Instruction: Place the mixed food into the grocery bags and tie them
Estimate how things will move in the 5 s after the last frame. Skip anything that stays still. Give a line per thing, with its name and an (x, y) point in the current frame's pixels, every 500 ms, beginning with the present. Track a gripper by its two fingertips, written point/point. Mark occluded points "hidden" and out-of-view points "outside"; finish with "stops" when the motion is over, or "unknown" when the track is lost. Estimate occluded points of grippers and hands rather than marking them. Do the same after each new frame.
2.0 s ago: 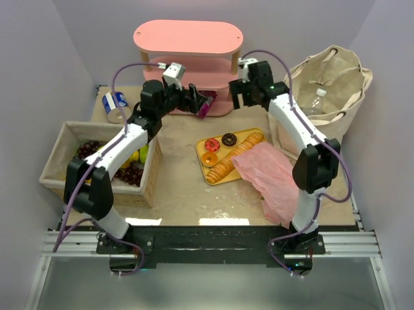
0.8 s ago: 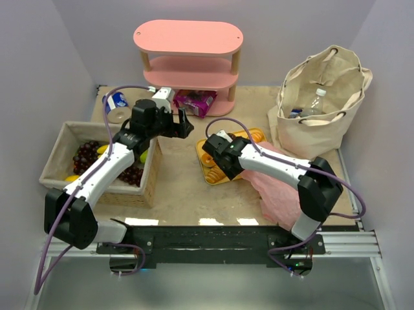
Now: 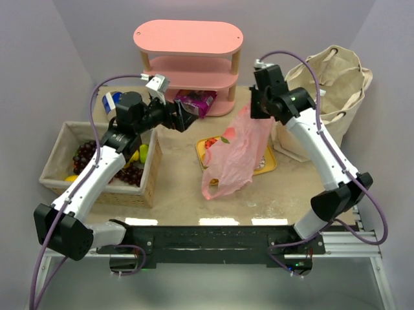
pink plastic bag: (235, 153) (234, 152) (233, 142) (232, 141) (221, 142) (177, 150) (177, 148) (175, 147) (175, 146) (175, 143) (176, 135)
robot's left gripper: (180, 107)/(198, 115) (208, 141)/(220, 156) (187, 156)/(203, 168) (193, 162)/(204, 169) (202, 138)/(202, 138) (189, 140)/(189, 140) (188, 131)/(188, 131) (186, 126)/(186, 126) (182, 123)/(182, 123) (181, 119)/(181, 119) (169, 113)/(169, 113)
robot's right gripper: (253, 113)/(253, 113) (242, 113)/(242, 113) (243, 110)/(244, 110) (243, 110)/(243, 110) (237, 107)/(237, 107) (184, 117)/(199, 119) (218, 91)/(227, 91) (182, 124)/(184, 123) (177, 137)/(179, 135) (182, 149)/(186, 146) (207, 169)/(222, 159)

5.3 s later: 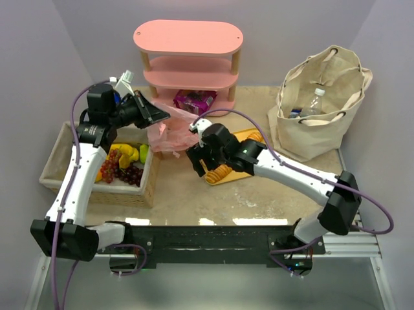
pink plastic bag: (177, 129) (180, 129) (180, 129) (180, 129) (181, 129) (181, 128) (180, 126) (177, 122) (172, 120) stops
white iced donut: hidden (257, 161) (257, 161) (257, 162) (256, 151) (214, 128) hidden hidden hidden hidden hidden
robot's left gripper: (169, 114)/(169, 114) (167, 112)/(167, 112) (167, 112)/(167, 112) (166, 112)/(166, 112) (167, 112)/(167, 112) (170, 111)/(170, 111) (172, 107)/(172, 107) (174, 108)/(174, 108) (171, 103)/(171, 103) (161, 99)/(161, 99) (158, 108)/(158, 108)
robot's right gripper: (195, 168)/(211, 155) (219, 111)/(237, 108) (244, 152)/(263, 151) (248, 159)/(267, 158) (257, 156)/(262, 156) (206, 101)/(211, 99) (172, 119)/(177, 118) (168, 113)/(175, 112) (164, 119)/(183, 115) (183, 109)/(203, 101) (202, 155)/(217, 149)

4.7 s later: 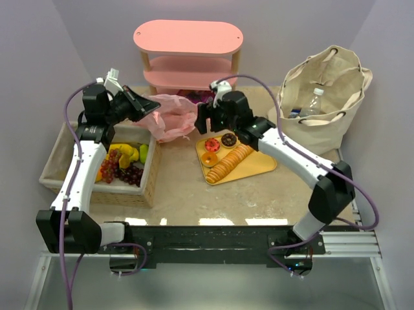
pink plastic bag: (169, 118) (171, 119) (171, 119) (171, 119) (172, 120) (178, 126) (177, 129) (176, 126) (177, 121) (180, 126) (181, 124)
white iced donut: hidden hidden hidden hidden hidden hidden hidden (161, 134) (175, 135) (172, 134) (170, 132)
orange glazed donut: (209, 159) (209, 159) (210, 160) (187, 133) (170, 120) (169, 133) (169, 138) (171, 136) (184, 134) stops
robot's left gripper: (159, 104)/(159, 104) (158, 109)/(158, 109) (157, 110)/(157, 110) (157, 110)/(157, 110) (157, 111)/(157, 111) (157, 111)/(157, 111) (155, 113)/(155, 113) (149, 109)/(149, 109) (122, 126)/(145, 122) (97, 125)/(124, 119) (95, 157)/(110, 149)
robot's right gripper: (195, 125)/(212, 119) (201, 159)/(215, 153) (206, 159)/(212, 156) (196, 123)/(202, 119) (166, 121)/(174, 117) (171, 111)/(188, 103) (200, 132)/(216, 124) (212, 133)/(212, 133) (220, 112)/(220, 112) (221, 119)/(221, 119) (223, 115)/(223, 115)

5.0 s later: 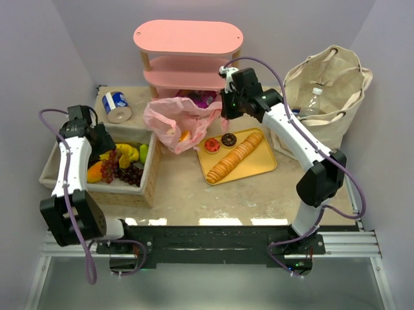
red grape bunch: (111, 165) (111, 165) (111, 150) (111, 134) (148, 97) (181, 83) (188, 101) hidden hidden hidden hidden
robot's left gripper: (99, 157)/(113, 149) (109, 158)/(121, 151) (116, 153)/(117, 153) (104, 125)/(105, 125) (122, 54)/(122, 54) (189, 75)/(189, 75) (182, 87)/(182, 87) (133, 92)/(153, 93) (77, 136)/(101, 125) (77, 155)/(98, 149) (73, 158)/(90, 154)
robot's right gripper: (223, 114)/(223, 114) (224, 112)/(224, 112) (223, 111)/(223, 111) (222, 106)/(223, 106) (221, 103)/(221, 103) (220, 99)/(220, 99) (222, 98)/(222, 98) (222, 98)/(222, 98) (223, 98)/(223, 98) stops

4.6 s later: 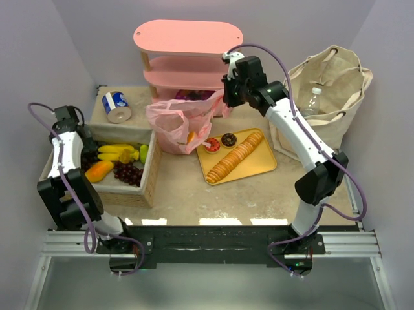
dark purple grape bunch: (86, 157) (86, 157) (84, 157) (89, 122) (120, 80) (196, 85) (200, 107) (194, 117) (190, 126) (187, 134) (185, 131)
robot's left gripper: (70, 158)/(88, 152) (75, 158)/(89, 155) (79, 160)/(79, 160) (61, 135)/(62, 134) (109, 76)/(110, 76) (188, 74)/(188, 74) (191, 102)/(191, 103) (186, 114)/(186, 114) (177, 114)/(178, 115) (172, 86)/(193, 93) (186, 126)/(201, 134)

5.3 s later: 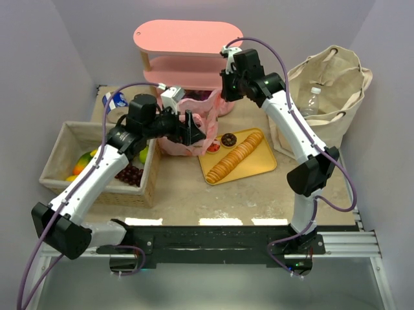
pink plastic bag: (190, 125) (190, 125) (190, 125) (193, 123) (199, 116) (204, 128) (208, 144) (206, 170) (206, 174) stops
robot's left gripper: (190, 130)/(206, 136) (202, 123)/(216, 127) (208, 131)/(224, 135) (200, 130)/(200, 130) (151, 86)/(151, 86) (147, 87)/(147, 87) (149, 110)/(149, 110) (154, 125)/(154, 125) (171, 135)/(171, 135) stops
robot's right gripper: (223, 95)/(223, 95) (223, 95)/(223, 95) (223, 95)/(223, 95) (224, 96)/(224, 96) (245, 71)/(245, 70) (259, 82)/(259, 82) (256, 115)/(256, 115) (242, 140)/(262, 131) (205, 119)/(221, 112) (179, 116)/(191, 107) (175, 127)/(183, 122)

